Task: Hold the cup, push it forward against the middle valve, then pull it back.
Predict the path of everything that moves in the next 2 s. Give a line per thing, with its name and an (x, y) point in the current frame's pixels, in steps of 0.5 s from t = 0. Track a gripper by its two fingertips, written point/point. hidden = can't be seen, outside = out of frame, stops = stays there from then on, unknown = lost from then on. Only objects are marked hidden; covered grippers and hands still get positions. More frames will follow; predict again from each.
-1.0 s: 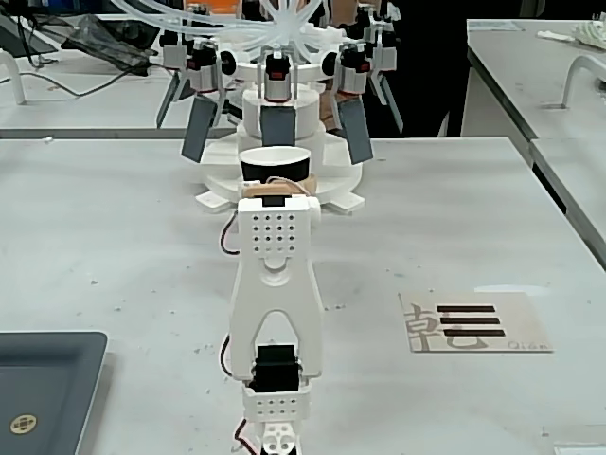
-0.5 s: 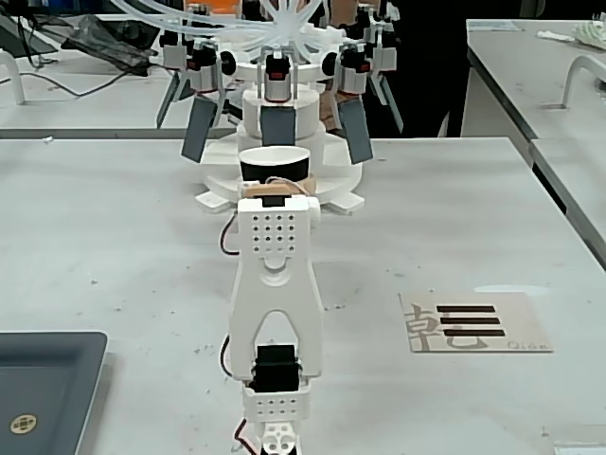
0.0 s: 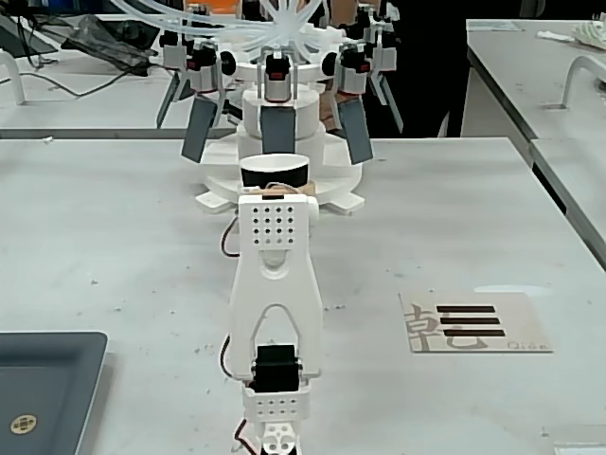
white paper cup with black band: (275, 190) (274, 176) (274, 174) (274, 180) (275, 180)
white robot gripper: (244, 191)/(306, 189) (245, 177)/(303, 175) (245, 175)/(303, 173) (244, 181)/(305, 179) (244, 180)/(306, 179)

